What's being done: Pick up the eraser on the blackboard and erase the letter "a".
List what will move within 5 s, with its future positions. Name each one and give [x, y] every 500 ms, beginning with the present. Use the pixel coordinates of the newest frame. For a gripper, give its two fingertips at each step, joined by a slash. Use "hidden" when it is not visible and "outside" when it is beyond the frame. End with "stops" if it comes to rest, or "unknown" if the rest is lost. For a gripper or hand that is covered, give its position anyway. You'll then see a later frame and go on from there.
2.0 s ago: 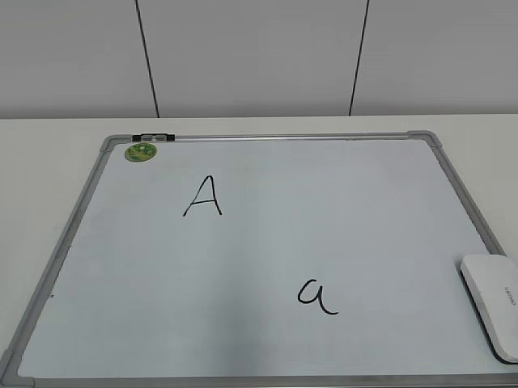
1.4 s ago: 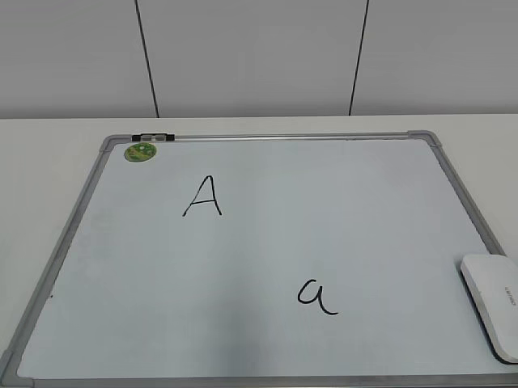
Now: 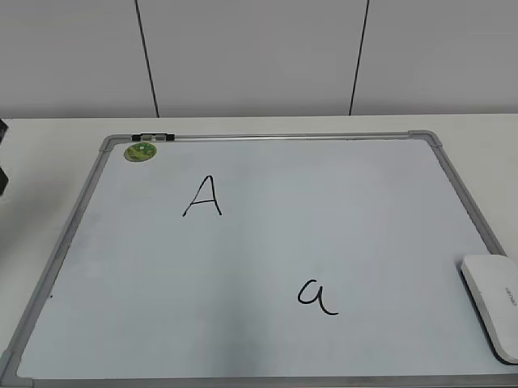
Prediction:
robot's left gripper: outside/[6, 186] [19, 183]/[39, 182] [46, 206]/[64, 205] [56, 227]/[73, 225] [61, 224]/[78, 222] [70, 223]/[77, 223] [70, 223]/[76, 223] [70, 224]/[76, 223] [70, 224]/[72, 224] stops

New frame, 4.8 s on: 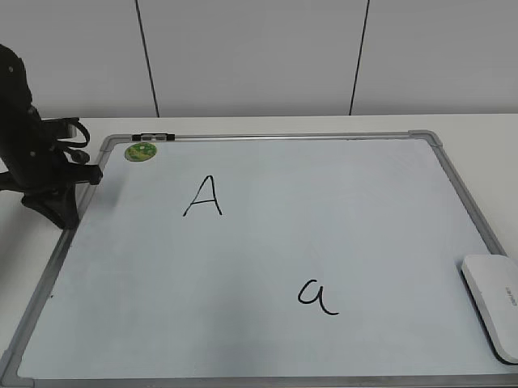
white whiteboard eraser: [502, 307] [502, 307] [502, 307] [502, 307] [502, 307] [502, 307] [502, 307] [502, 307] [501, 307] [498, 298] [459, 265]
robot's right gripper: outside outside outside outside outside [515, 294]/outside [488, 302]/outside [476, 309]/outside [478, 314]/outside [477, 312]/outside [439, 260]/[482, 264]

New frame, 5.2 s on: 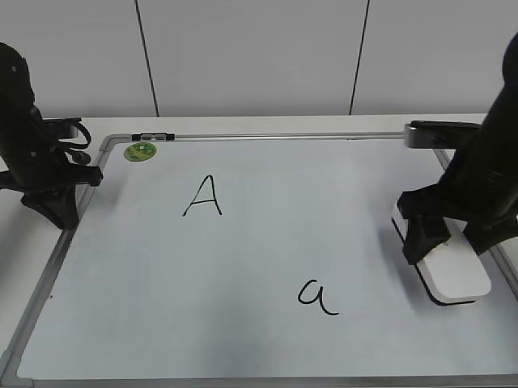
white whiteboard eraser: [441, 251] [395, 277] [363, 279] [349, 285] [315, 299] [326, 288] [364, 264] [405, 242] [414, 237] [437, 228] [462, 220]
robot's right gripper: [414, 258]/[454, 256] [368, 284]/[405, 273] [333, 287]/[368, 270] [321, 298]/[355, 281] [299, 306]/[332, 286] [283, 299]/[315, 275] [332, 271]/[363, 250] [381, 252]/[414, 233] [387, 247]/[420, 227] [408, 235]/[444, 217] [442, 226]/[484, 216]

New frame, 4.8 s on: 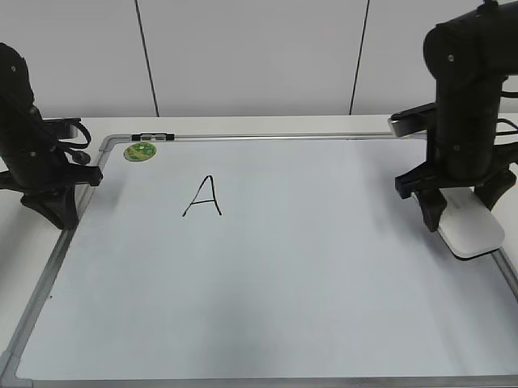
robot's left gripper: [68, 226]/[70, 226] [69, 226]/[71, 226] [69, 226]/[71, 226] [69, 226]/[71, 226] [69, 226]/[71, 226] [66, 225]/[71, 225] [28, 192]/[66, 192] [3, 155]/[52, 154] outside outside outside
robot's right gripper: [433, 226]/[472, 213] [439, 217]/[482, 210] [442, 220]/[483, 214] [439, 227]/[481, 225] [435, 213]/[483, 211] [437, 190]/[483, 188] [442, 162]/[489, 162] [454, 109]/[505, 112] [467, 101]/outside outside outside

